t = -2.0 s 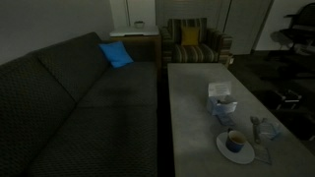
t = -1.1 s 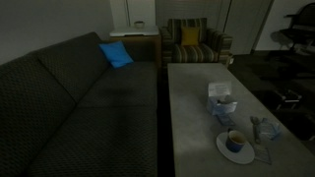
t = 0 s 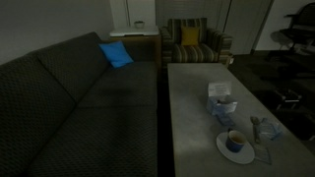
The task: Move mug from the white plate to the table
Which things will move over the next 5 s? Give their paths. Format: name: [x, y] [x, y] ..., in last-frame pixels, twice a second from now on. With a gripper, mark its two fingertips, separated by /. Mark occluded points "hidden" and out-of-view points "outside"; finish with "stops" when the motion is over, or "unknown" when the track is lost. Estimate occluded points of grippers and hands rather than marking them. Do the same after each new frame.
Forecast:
gripper: outside outside outside outside outside outside outside outside outside outside/[297, 79] [304, 76]/[281, 78]

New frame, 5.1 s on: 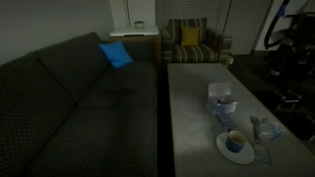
gripper: [295, 80]/[273, 82] [270, 99]/[250, 100] [262, 107]/[243, 107] [258, 111]/[238, 112] [247, 127]/[228, 127] [242, 132]/[223, 133] [241, 134]/[223, 135] [239, 133]/[221, 134] [235, 132]/[221, 132] [230, 133]/[225, 134] [230, 133]/[228, 133]

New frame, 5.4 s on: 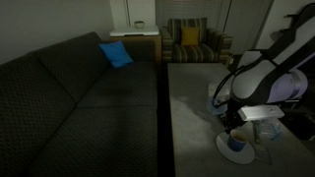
blue mug: [237, 140] [233, 136] [228, 133] [220, 131] [212, 128] [203, 129] [206, 130] [215, 139] [220, 147] [221, 149] [221, 149]
gripper: [230, 132]/[228, 132] [226, 129]/[223, 129] [222, 125]/[219, 126] [213, 123]/[211, 124] [205, 120]/[202, 121] [197, 122]/[195, 122] [200, 123]/[198, 123] [208, 132]/[206, 132] [211, 140]/[209, 140] stops

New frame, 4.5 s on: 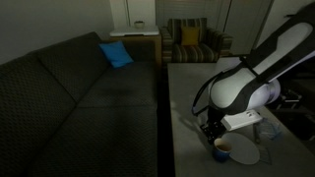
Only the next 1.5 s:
gripper: [213, 142]/[211, 143] [214, 141]/[211, 142] [218, 140]/[212, 142] [220, 133]/[206, 138]

